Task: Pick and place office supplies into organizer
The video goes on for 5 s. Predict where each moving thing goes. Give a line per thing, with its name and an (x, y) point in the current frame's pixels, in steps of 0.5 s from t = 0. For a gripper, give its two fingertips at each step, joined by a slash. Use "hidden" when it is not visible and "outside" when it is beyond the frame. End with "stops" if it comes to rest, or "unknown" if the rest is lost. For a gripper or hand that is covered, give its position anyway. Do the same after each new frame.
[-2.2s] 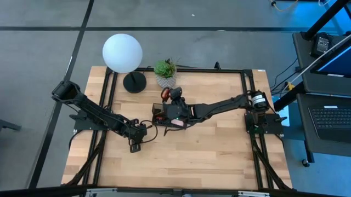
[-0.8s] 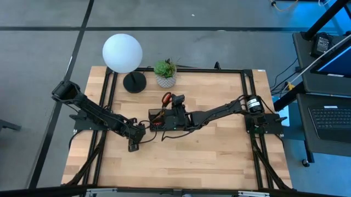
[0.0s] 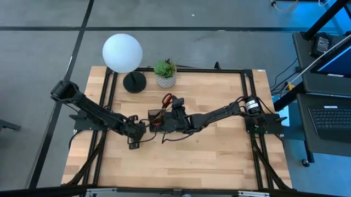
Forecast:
red-handled scissors: (165, 105) (164, 106) (163, 107) (162, 108) (161, 107) (159, 106) (158, 106) (158, 107) stops
robot's left gripper: (141, 133)/(141, 137) (146, 115)/(147, 118) (153, 101)/(155, 107) (159, 98)/(161, 104) (163, 100)/(164, 104) (163, 101)/(163, 102) (162, 102)/(162, 103) (160, 103)/(160, 104) (158, 104)/(159, 105) (159, 102)/(159, 105) (150, 90)/(151, 96)
robot's right gripper: (172, 98)/(172, 97) (171, 100)/(171, 100) (170, 100)/(170, 99) (169, 100)/(169, 100) (169, 100)/(169, 100) (168, 103)/(168, 100) (170, 107)/(171, 103) (183, 109)/(185, 103) (192, 104)/(194, 99) (197, 104)/(200, 98) (203, 100)/(205, 94)

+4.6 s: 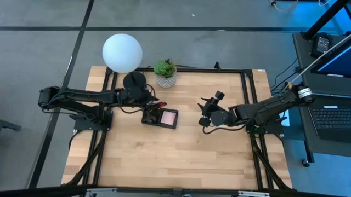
robot's left gripper: (159, 101)/(160, 105) (145, 88)/(146, 94) (133, 89)/(134, 95) (131, 90)/(133, 95) (133, 90)/(135, 95) (135, 93)/(137, 97) stops
robot's right gripper: (198, 103)/(201, 98) (205, 98)/(208, 93) (212, 98)/(214, 93) (221, 95)/(223, 91) stops

